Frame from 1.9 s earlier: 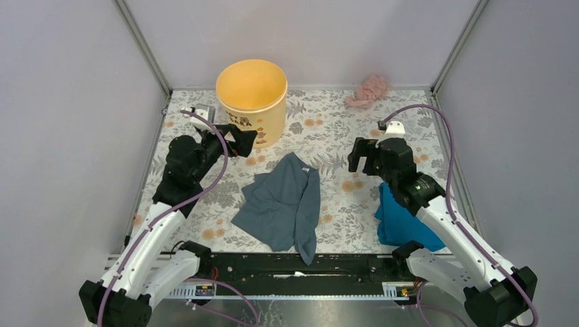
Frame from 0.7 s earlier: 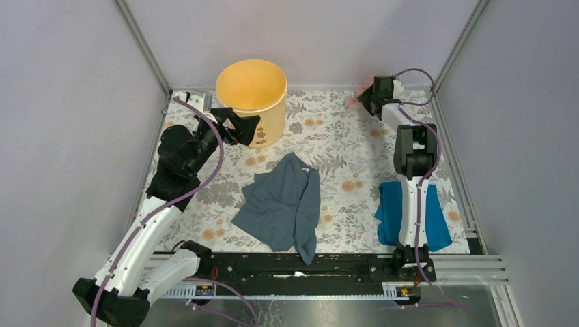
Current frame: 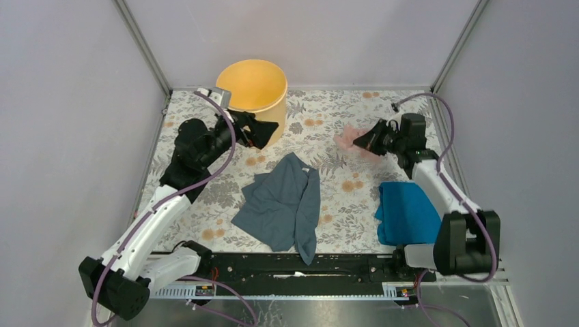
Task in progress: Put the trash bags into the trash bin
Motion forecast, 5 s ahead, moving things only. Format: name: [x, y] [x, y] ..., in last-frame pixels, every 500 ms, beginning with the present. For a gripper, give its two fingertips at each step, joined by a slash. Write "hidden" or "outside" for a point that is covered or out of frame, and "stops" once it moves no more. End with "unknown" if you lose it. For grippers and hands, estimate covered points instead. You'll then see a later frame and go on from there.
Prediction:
pink plastic trash bag: [357, 144] [347, 166] [341, 190] [336, 192] [323, 192] [316, 186] [307, 180] [298, 174] [287, 172] [276, 169] [279, 172]
robot's left gripper: [258, 115]/[279, 123] [320, 173]/[335, 194] [314, 172]/[333, 195] [319, 178]/[320, 179] [312, 169]/[312, 169] [309, 164]/[309, 164] [300, 157]/[300, 157] [277, 144]/[277, 144] [228, 124]/[228, 124] [231, 122]/[231, 122] [253, 125]/[253, 125]
robot's right gripper: [354, 142]/[354, 142] [344, 161]/[344, 161] [328, 175]/[328, 175] [325, 174]/[326, 175] [335, 168]/[354, 170] [322, 190]/[332, 185] [314, 203]/[323, 198] [317, 197]/[317, 197] [344, 182]/[344, 182] [335, 190]/[342, 189] [321, 186]/[336, 191]

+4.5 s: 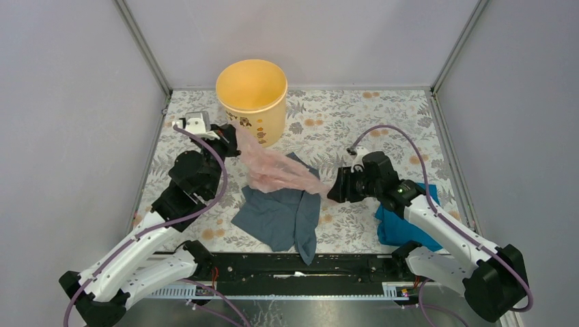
pink plastic trash bag: [275, 169] [279, 172] [282, 174] [286, 172] [290, 170] [315, 179] [319, 184] [321, 189] [329, 186] [337, 183] [346, 174]
robot's left gripper: [235, 122]/[235, 122] [254, 125]/[254, 125] [266, 128]/[266, 128] [271, 131]/[271, 131] [270, 130]/[270, 130] [288, 160]/[291, 160] [273, 178]/[293, 181] [280, 177]/[298, 187] [296, 182]/[315, 191] [297, 209]/[311, 214] [308, 184]/[308, 184]
robot's right gripper: [327, 195]/[338, 194] [325, 183]/[337, 191] [324, 189]/[332, 208] [315, 203]/[318, 210] [334, 181]/[334, 181] [356, 169]/[356, 169] [358, 165]/[358, 165] [359, 151]/[359, 151] [358, 137]/[358, 137] [359, 137]/[359, 137] [378, 147]/[378, 147]

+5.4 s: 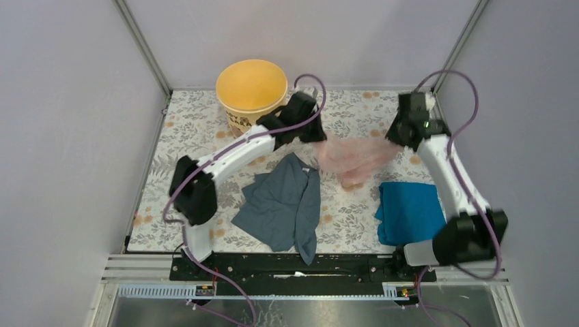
pink plastic trash bag: [356, 158] [368, 123] [383, 99] [380, 80] [377, 62] [370, 58] [387, 77] [396, 60] [392, 56] [370, 96] [349, 135]
robot's left gripper: [326, 136]/[326, 136] [329, 70]/[329, 70] [359, 87]/[359, 87] [357, 68]/[357, 68] [359, 108]/[359, 108] [317, 134]/[317, 134] [337, 77]/[337, 77] [336, 109]/[336, 109] [318, 131]/[318, 131] [321, 76]/[321, 76] [297, 167]/[297, 167]
robot's right gripper: [393, 137]/[393, 137] [408, 86]/[408, 86] [405, 52]/[405, 52] [400, 78]/[400, 78] [395, 70]/[395, 70] [370, 140]/[370, 140] [407, 88]/[407, 88] [386, 80]/[386, 80] [373, 138]/[373, 138] [406, 77]/[406, 77] [370, 158]/[370, 158]

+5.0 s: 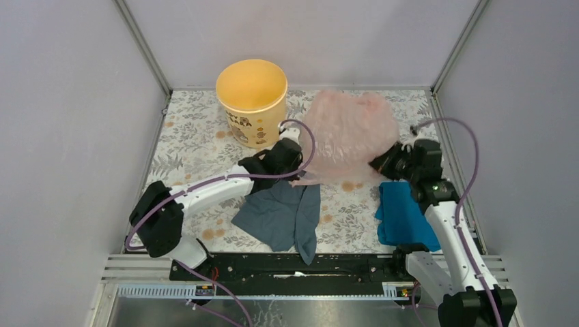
pink plastic trash bag: [348, 136] [356, 69] [355, 119] [356, 119] [372, 63] [370, 74] [357, 110] [346, 144] [340, 166] [342, 169] [346, 162]
robot's left gripper: [296, 168]/[296, 168] [309, 100]/[309, 100] [320, 119]/[320, 119] [309, 156]/[309, 156] [326, 89]/[326, 89] [293, 168]/[293, 168] [309, 120]/[309, 120] [323, 141]/[323, 141] [341, 140]/[341, 140] [350, 136]/[350, 136] [353, 134]/[354, 134]
robot's right gripper: [369, 160]/[369, 160] [391, 110]/[391, 110] [387, 100]/[387, 100] [372, 155]/[372, 155] [412, 77]/[412, 77] [376, 151]/[376, 151] [384, 126]/[384, 126] [367, 136]/[367, 136] [346, 144]/[348, 144] [335, 149]/[350, 144] [334, 147]/[342, 145]

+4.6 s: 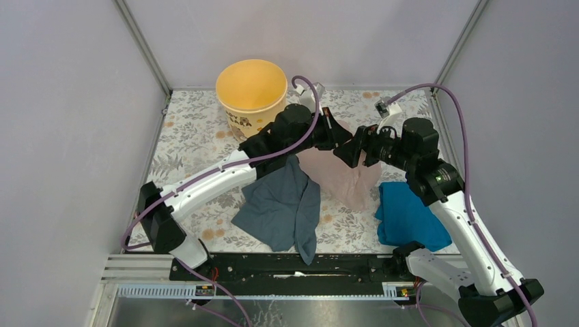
pink plastic trash bag: [342, 169] [347, 161] [353, 152] [371, 153] [377, 162] [372, 160] [372, 144] [379, 123] [377, 109] [357, 90] [347, 80]
yellow trash bin: [252, 102] [252, 102] [252, 102] [252, 102] [252, 102] [255, 102] [272, 106] [312, 119] [344, 129] [353, 129] [356, 129]
robot's left gripper: [352, 135]/[352, 135] [348, 133]/[356, 133] [239, 112]/[267, 107] [214, 107]/[236, 90] [221, 108]/[235, 92] [229, 113]/[238, 104] [240, 109]/[244, 106] [275, 111]/[277, 109] [311, 123]/[313, 122] [310, 124]/[317, 119] [289, 118]/[305, 108]
robot's right gripper: [334, 150]/[350, 144] [337, 145]/[340, 145] [359, 136]/[359, 136] [372, 122]/[373, 122] [378, 120]/[380, 120] [379, 111]/[381, 111] [383, 88]/[385, 87] [407, 33]/[410, 32] outside outside outside

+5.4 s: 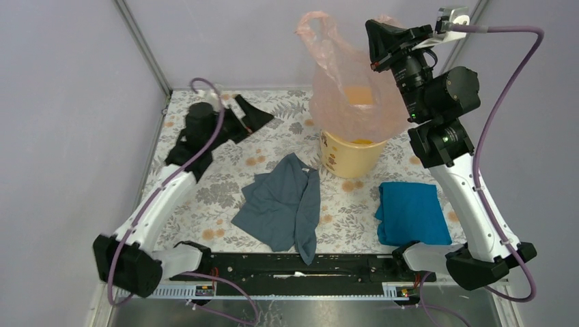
pink plastic trash bag: [356, 89] [360, 94] [362, 94] [361, 95] [365, 94] [366, 92] [356, 89] [345, 89] [347, 92] [349, 94] [344, 96]
robot's left gripper: [257, 127]/[273, 116] [292, 58]/[308, 55] [298, 25]/[316, 19] [291, 9]/[308, 3] [334, 12]/[335, 12] outside [294, 46]/[294, 46] [270, 36]/[270, 36] [268, 49]/[268, 49] stops
robot's right gripper: [369, 20]/[369, 20] [380, 17]/[380, 17] [386, 19]/[387, 19] [383, 23]/[384, 23] [391, 22]/[391, 22] outside [345, 3]/[346, 3] [335, 17]/[339, 17] [331, 59]/[359, 58] [355, 76]/[386, 74] [392, 93]/[422, 95]

